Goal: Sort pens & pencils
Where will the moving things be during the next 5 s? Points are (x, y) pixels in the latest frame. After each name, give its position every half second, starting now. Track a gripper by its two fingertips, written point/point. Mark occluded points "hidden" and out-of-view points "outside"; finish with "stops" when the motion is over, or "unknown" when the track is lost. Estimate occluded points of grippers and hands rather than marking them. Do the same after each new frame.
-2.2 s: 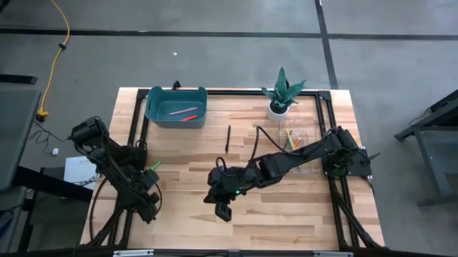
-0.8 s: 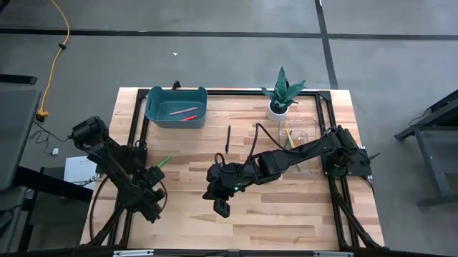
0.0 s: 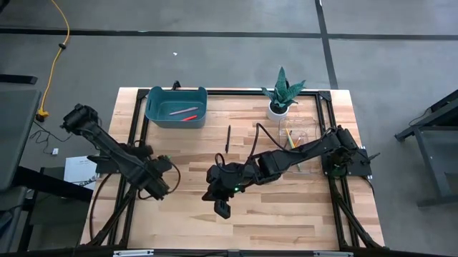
robot's left gripper: (158, 169)/(158, 169) (151, 163)/(151, 164) (147, 163)/(147, 163) (146, 162)/(146, 163) (149, 165)/(149, 165) (156, 157)/(156, 157) (158, 157)/(158, 157) (159, 155)/(159, 155) (163, 155)/(163, 155) (162, 155)/(162, 156) (162, 156)/(162, 160)
robot's right gripper: (203, 200)/(203, 200) (201, 200)/(201, 200) (194, 196)/(194, 196) (191, 191)/(191, 191) (190, 187)/(190, 187) (190, 185)/(190, 185) (190, 184)/(190, 184) (191, 184)/(191, 184) (193, 186)/(193, 186) stops

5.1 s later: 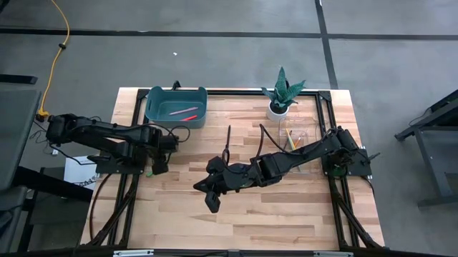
robot's left gripper: (162, 156)/(162, 159) (162, 156)/(163, 159) (163, 155)/(164, 158) (162, 158)/(163, 160) (162, 160)/(163, 163) (163, 161)/(164, 163) (165, 161)/(166, 164) (164, 162)/(165, 164) (165, 162)/(166, 163) (169, 162)/(169, 162) (170, 163)/(170, 163)

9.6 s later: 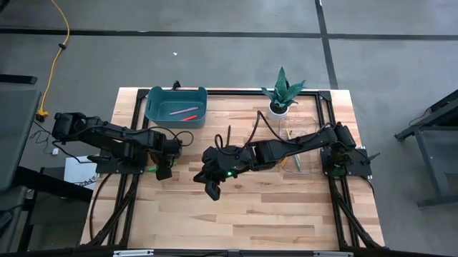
green pen: (162, 167) (162, 167) (162, 167) (170, 162) (174, 158) (178, 144) (177, 124) (175, 112) (176, 110) (177, 115) (178, 118)
robot's left gripper: (165, 165)/(165, 166) (166, 165)/(166, 166) (166, 165)/(166, 166) (176, 160)/(176, 161) (179, 159)/(179, 160) (183, 143)/(184, 144) (182, 122)/(182, 123) (182, 108)/(183, 110) (178, 107)/(178, 108) (179, 104)/(179, 111) (183, 118)/(183, 123)
robot's right gripper: (194, 180)/(194, 179) (194, 180)/(194, 179) (194, 180)/(194, 179) (194, 179)/(194, 178) (194, 180)/(194, 179) (194, 180)/(194, 179) (194, 181)/(194, 180) (193, 180)/(194, 179) (194, 181)/(194, 180) (193, 181)/(193, 180) (195, 169)/(196, 168)

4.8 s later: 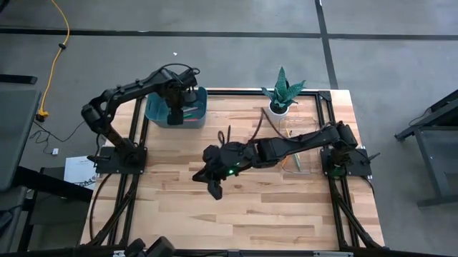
robot's left gripper: (179, 109)/(179, 116) (189, 129)/(187, 133) (191, 143)/(189, 148) (195, 163)/(191, 169) (192, 154)/(190, 160) (186, 132)/(187, 139) (199, 138)/(201, 144) (200, 144)/(202, 150) (197, 145)/(198, 151) (193, 145)/(195, 151) (190, 145)/(191, 151)
robot's right gripper: (193, 180)/(193, 179) (204, 159)/(204, 158) (211, 152)/(211, 151) (228, 152)/(228, 151) (242, 155)/(242, 153) (267, 142)/(267, 141) (285, 136)/(286, 135) (283, 152)/(283, 152) (263, 145)/(263, 145) (247, 142)/(248, 142) (237, 139)/(238, 139)

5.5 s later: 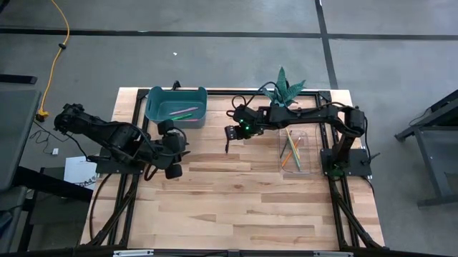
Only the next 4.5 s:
robot's left gripper: (189, 145)/(190, 151) (189, 151)/(190, 157) (190, 154)/(190, 160) (201, 153)/(202, 158) (212, 142)/(214, 146) (221, 137)/(224, 141) (221, 140)/(224, 143) (224, 140)/(228, 143) stops
robot's right gripper: (233, 137)/(234, 137) (231, 137)/(232, 137) (231, 135)/(231, 135) (240, 125)/(241, 124) (260, 133)/(260, 132) (267, 138)/(268, 137) (270, 141)/(270, 140) stops

